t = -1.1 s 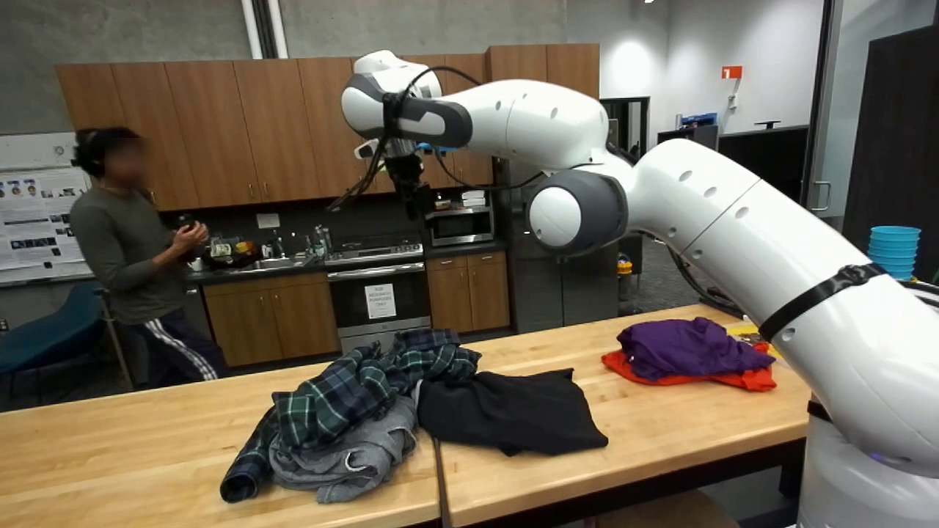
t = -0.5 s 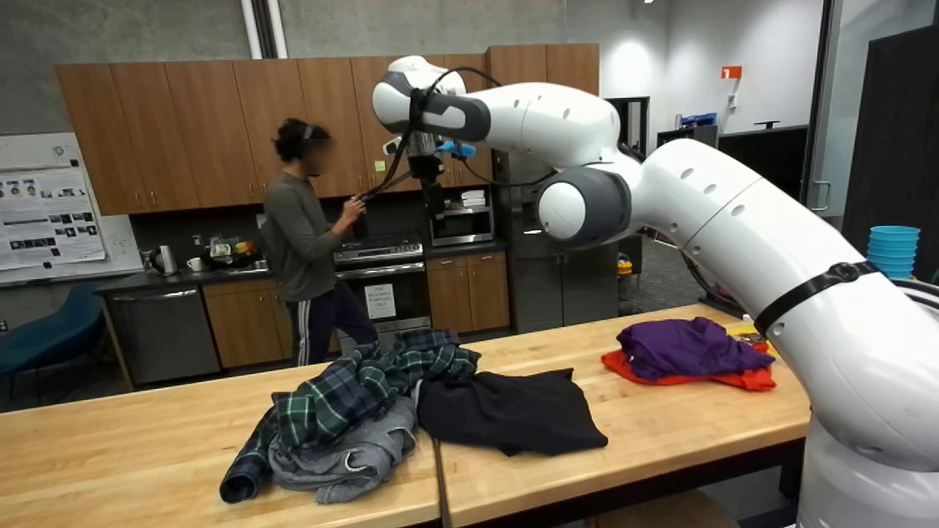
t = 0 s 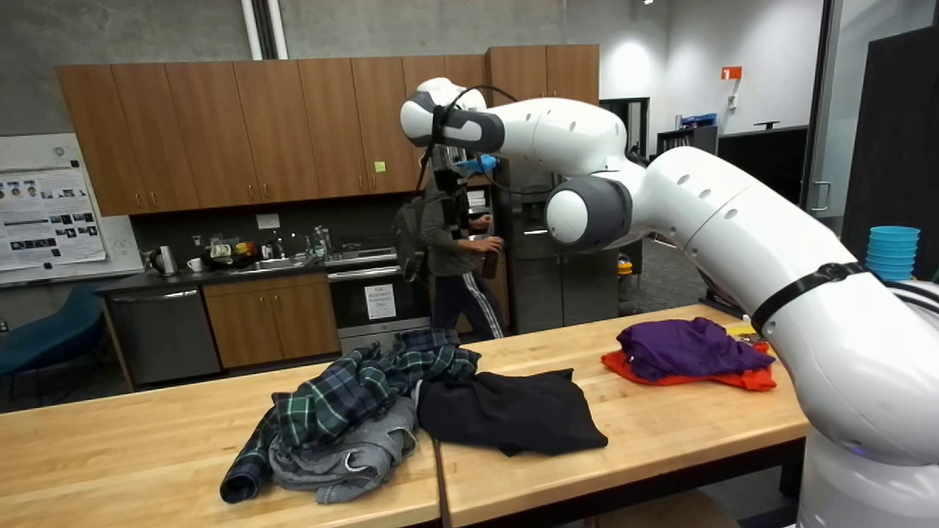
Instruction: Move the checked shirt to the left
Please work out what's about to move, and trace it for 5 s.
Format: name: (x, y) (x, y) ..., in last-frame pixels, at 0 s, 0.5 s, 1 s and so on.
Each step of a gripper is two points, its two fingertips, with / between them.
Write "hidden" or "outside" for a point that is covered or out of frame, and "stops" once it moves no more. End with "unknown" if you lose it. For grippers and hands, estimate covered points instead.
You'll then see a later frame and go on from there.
gripper: (465, 230)/(458, 239) (511, 261)/(497, 272) (551, 282)/(533, 295) (582, 288)/(558, 307) (605, 274)/(584, 300) (624, 273)/(611, 305) (635, 286)/(625, 316) (627, 279)/(613, 302) (596, 243)/(582, 265) (578, 223)/(563, 246) (560, 217)/(542, 240)

